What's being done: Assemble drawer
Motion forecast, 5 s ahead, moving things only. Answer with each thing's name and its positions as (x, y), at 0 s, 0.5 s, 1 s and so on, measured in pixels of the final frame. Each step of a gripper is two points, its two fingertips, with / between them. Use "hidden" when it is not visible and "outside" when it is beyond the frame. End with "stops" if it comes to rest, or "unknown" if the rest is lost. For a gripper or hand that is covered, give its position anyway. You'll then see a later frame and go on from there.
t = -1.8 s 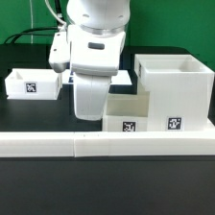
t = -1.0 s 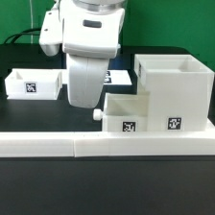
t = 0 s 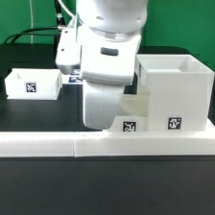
white drawer with knob: (129, 116) (129, 116) (129, 116) (129, 116) (129, 116) (129, 116) (134, 117) (138, 117) (141, 117) (141, 117) (145, 116)
gripper: (96, 116)/(98, 88) (98, 110)/(102, 81) (97, 111)/(101, 81) (86, 97)/(88, 70) (86, 102)/(89, 73) (93, 106)/(99, 76) (105, 110)/(112, 80) (113, 110)/(122, 80) (86, 108)/(93, 78) (99, 107)/(105, 78) (117, 110)/(124, 81)

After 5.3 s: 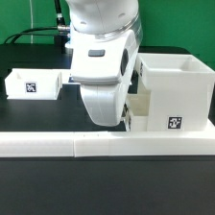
white drawer with knob: (152, 115) (152, 115) (152, 116) (152, 116) (152, 116) (152, 116) (152, 116) (154, 115) (157, 114) stops
gripper: (123, 110)/(130, 81) (122, 112)/(128, 82) (113, 112)/(117, 82) (104, 102)/(107, 74) (96, 104)/(98, 78) (89, 109)/(94, 82) (112, 113)/(115, 85) (128, 116)/(131, 88) (109, 117)/(112, 89) (94, 114)/(99, 86) (110, 116)/(114, 88)

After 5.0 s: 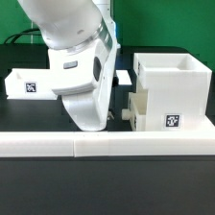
white drawer with knob: (157, 114) (159, 114) (161, 115) stops
gripper: (110, 116)/(114, 88) (122, 115)/(128, 86) (109, 117)/(114, 89) (74, 110)/(81, 83) (59, 86)/(70, 67) (57, 85)/(72, 66) (37, 71)/(65, 58) (41, 59)/(74, 53) (43, 62)/(74, 59) (46, 84)/(75, 82) (50, 87)/(77, 86)

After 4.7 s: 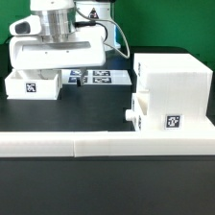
white drawer with knob: (34, 84) (38, 84) (40, 84) (43, 84) (54, 78) (64, 74) (70, 79) (81, 84) (95, 87) (102, 89) (106, 91)
gripper: (47, 87)/(76, 86) (54, 87)/(76, 86) (64, 86)/(67, 86) (64, 86)/(66, 86) (79, 77)/(81, 77) (92, 72)/(94, 72) (87, 77)/(90, 77) (89, 80)/(90, 80) (87, 84)/(87, 84) (86, 86)/(86, 85) (94, 89)/(94, 88)

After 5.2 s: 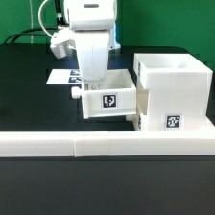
white drawer with knob: (108, 93) (114, 92) (117, 93) (117, 93) (117, 93) (118, 93) (121, 93) (125, 93) (128, 93) stops
gripper: (93, 89)/(93, 88) (97, 89)/(97, 88) (102, 89)/(102, 89) (102, 90)/(102, 89) (102, 90)/(101, 89) (104, 89)/(104, 88) (108, 89)/(108, 88) (112, 90)/(112, 89) (110, 90)/(108, 83) (109, 77)/(108, 66) (80, 66)/(79, 54)

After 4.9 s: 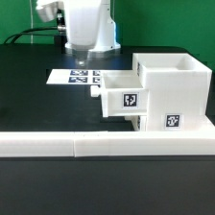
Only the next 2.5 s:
white drawer with knob: (128, 93) (128, 93) (134, 93) (140, 92) (152, 92) (161, 92)
gripper: (88, 64)/(87, 52) (67, 80)/(67, 67) (70, 95)/(71, 79) (97, 96)/(95, 80) (103, 96)/(101, 80) (122, 96)/(119, 80)

